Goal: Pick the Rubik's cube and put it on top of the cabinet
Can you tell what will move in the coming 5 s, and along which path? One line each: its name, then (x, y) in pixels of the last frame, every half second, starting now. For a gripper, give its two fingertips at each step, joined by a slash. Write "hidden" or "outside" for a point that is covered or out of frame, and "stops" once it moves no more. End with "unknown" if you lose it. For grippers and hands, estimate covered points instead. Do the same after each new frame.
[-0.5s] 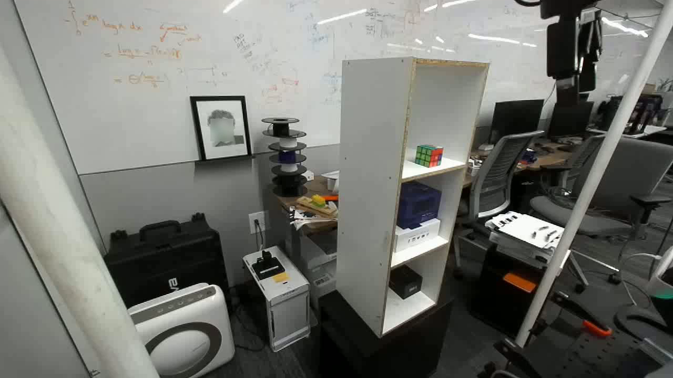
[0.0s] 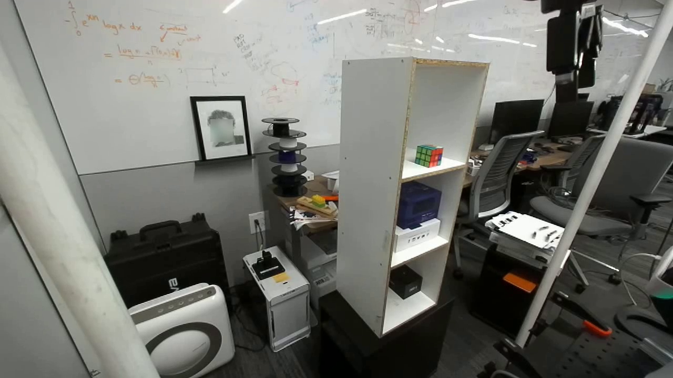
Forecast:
Rubik's cube: (429, 156) (429, 156) (429, 156) (429, 156) (429, 156) (429, 156) (429, 156) (434, 156) (447, 156) (464, 132) (486, 79)
gripper: (584, 86)/(567, 100) (584, 86)/(567, 101) (556, 100)/(533, 111) (531, 110)/(506, 116) (491, 129)/(468, 134) (464, 145)/(442, 150) (451, 152)/(429, 156) (439, 154)/(424, 156) (451, 156)/(436, 157) (478, 147)/(462, 148) (499, 80)/(480, 78)

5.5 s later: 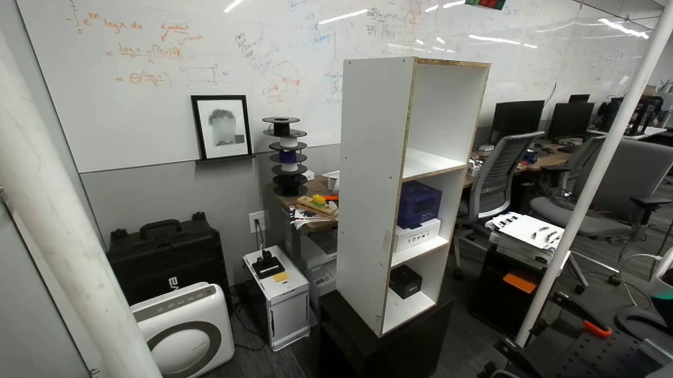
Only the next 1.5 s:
Rubik's cube: (485, 1) (469, 21) (455, 32) (441, 43)
gripper: outside (481, 21)/(458, 18) (456, 34)/(435, 31) (458, 32)/(424, 31)

